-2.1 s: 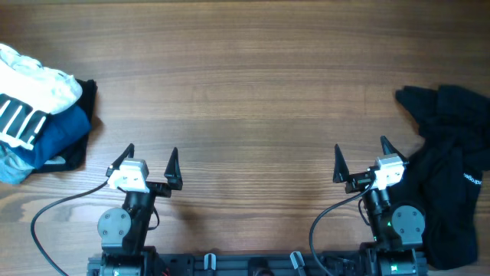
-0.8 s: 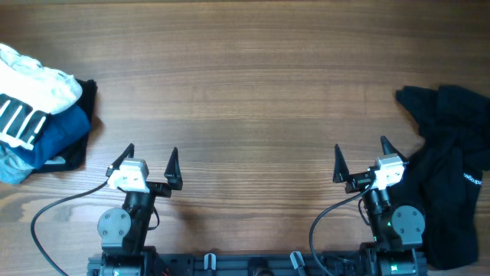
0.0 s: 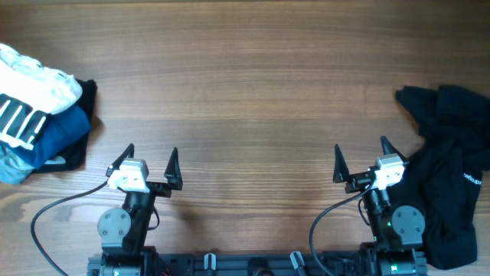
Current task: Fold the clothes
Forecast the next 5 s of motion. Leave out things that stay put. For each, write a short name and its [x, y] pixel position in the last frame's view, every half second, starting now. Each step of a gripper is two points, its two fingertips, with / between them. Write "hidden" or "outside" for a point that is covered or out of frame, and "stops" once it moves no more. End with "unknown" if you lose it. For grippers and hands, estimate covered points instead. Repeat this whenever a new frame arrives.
black t-shirt with white logo: [447, 170] [447, 170] [447, 170] [447, 170] [447, 170] [442, 166] [394, 121] [369, 108] stops
robot's left gripper: [134, 145]/[174, 149] [134, 145]/[174, 149] [134, 149]/[173, 150] [129, 142]/[170, 139] [130, 139]/[170, 134] [137, 137]/[163, 134] [137, 131]/[162, 128] [129, 129]/[169, 125] [150, 119]/[188, 120] [213, 123]/[245, 135] [213, 123]/[245, 134]
robot's right gripper: [338, 145]/[380, 137] [338, 145]/[380, 137] [338, 140]/[379, 134] [333, 129]/[371, 126] [385, 151]/[416, 177] [413, 178]/[414, 179] [399, 115]/[399, 115] [303, 97]/[314, 96] [334, 119]/[354, 124] [342, 141]/[363, 149] [344, 146]/[365, 155]

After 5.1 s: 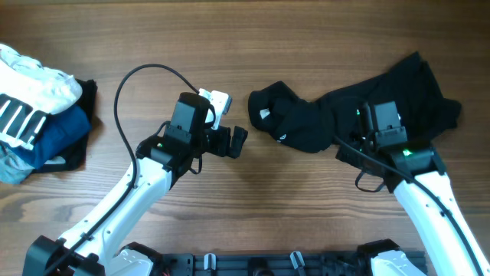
robot's left gripper: [213, 123]/[245, 134] [213, 123]/[245, 134] [213, 121]/[246, 133] [247, 105]/[271, 117] [274, 131]/[289, 140] [268, 110]/[268, 110] [203, 83]/[210, 84] [283, 133]/[295, 140] [284, 129]/[296, 135] [277, 124]/[293, 131] [298, 130]/[299, 130]
robot's right gripper: [345, 147]/[366, 155] [348, 151]/[370, 160] [348, 150]/[370, 159] [345, 137]/[368, 147] [345, 137]/[368, 147] [348, 137]/[371, 147] [346, 122]/[372, 130] [346, 129]/[373, 139] stops

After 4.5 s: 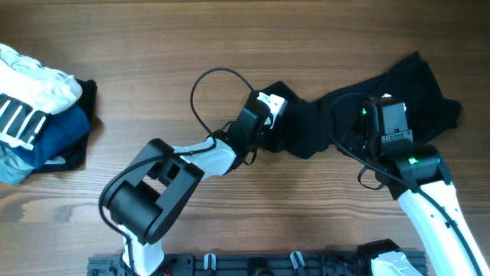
black t-shirt with white logo: [366, 110] [366, 110] [330, 114] [287, 119] [286, 120] [286, 120] [289, 117] [278, 103] [265, 96] [268, 103] [270, 111]
robot's left gripper: [278, 124]/[293, 131] [298, 130]/[299, 130] [248, 96]/[248, 96] [207, 117]/[207, 117] [206, 124]/[206, 124] [206, 124]/[206, 124] [207, 112]/[207, 112] [157, 65]/[157, 65] outside [149, 6]/[149, 6] [187, 139]/[187, 139]
robot's right gripper: [346, 133]/[374, 142] [346, 133]/[374, 142] [346, 130]/[373, 139] [322, 135]/[349, 139] [299, 62]/[324, 65] [308, 70]/[320, 71] [320, 73]/[320, 73] [401, 56]/[401, 56] outside [421, 20]/[421, 20] [393, 139]/[393, 140]

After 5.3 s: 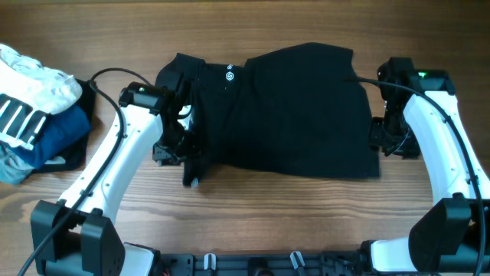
black t-shirt with white logo: [272, 115] [271, 117] [271, 117] [270, 118] [265, 121] stops
robot's left gripper: [181, 163]/[204, 160] [176, 172]/[209, 167] [177, 155]/[204, 146] [183, 161]/[191, 157] [179, 167]/[179, 167] stops
robot's right gripper: [377, 152]/[405, 157] [354, 151]/[389, 161] [348, 149]/[380, 161] [348, 150]/[380, 162] [351, 156]/[383, 169] [342, 160]/[365, 179] [342, 157]/[357, 173] [349, 165]/[355, 171] [349, 169]/[355, 175] [351, 172]/[353, 175] [347, 163]/[356, 174]

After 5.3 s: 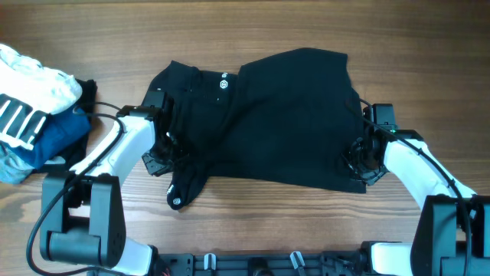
black t-shirt with white logo: [262, 123] [262, 123] [262, 126] [260, 117] [255, 101] [252, 80] [258, 32] [267, 64] [272, 104] stops
robot's left gripper: [177, 169]/[178, 168] [177, 170]/[178, 169] [177, 170]/[177, 170] [167, 143]/[167, 143] [121, 81]/[121, 81] [110, 18]/[110, 18] outside [176, 93]/[177, 93] [185, 181]/[185, 180] [191, 133]/[192, 133] [190, 126]/[200, 120]
robot's right gripper: [346, 163]/[356, 174] [348, 168]/[352, 174] [349, 180]/[349, 180] [372, 144]/[372, 144] [426, 77]/[426, 77] [452, 25]/[452, 25] outside [418, 110]/[419, 110] [411, 168]/[411, 168] [402, 126]/[402, 126] [395, 115]/[395, 116]

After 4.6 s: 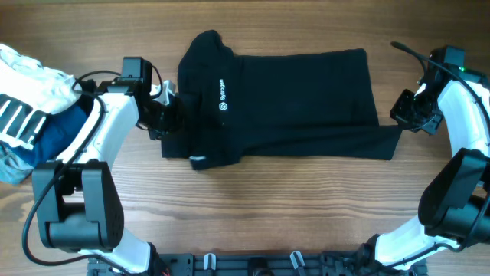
robot's left gripper: [191, 128]/[193, 127] [194, 130]/[207, 123] [208, 146]/[208, 146] [189, 112]/[189, 112] [181, 115]/[193, 108] [166, 143]/[183, 134] [169, 156]/[179, 150] [155, 168]/[172, 155] [163, 168]/[171, 160] [162, 160]/[164, 159] [167, 164]/[172, 157]
robot's right gripper: [402, 123]/[403, 124] [394, 116]/[395, 116] [392, 121]/[393, 121] [393, 119]/[393, 119] [380, 98]/[397, 106] [371, 131]/[389, 139] [375, 137]/[375, 137] [377, 140]/[377, 140] stops

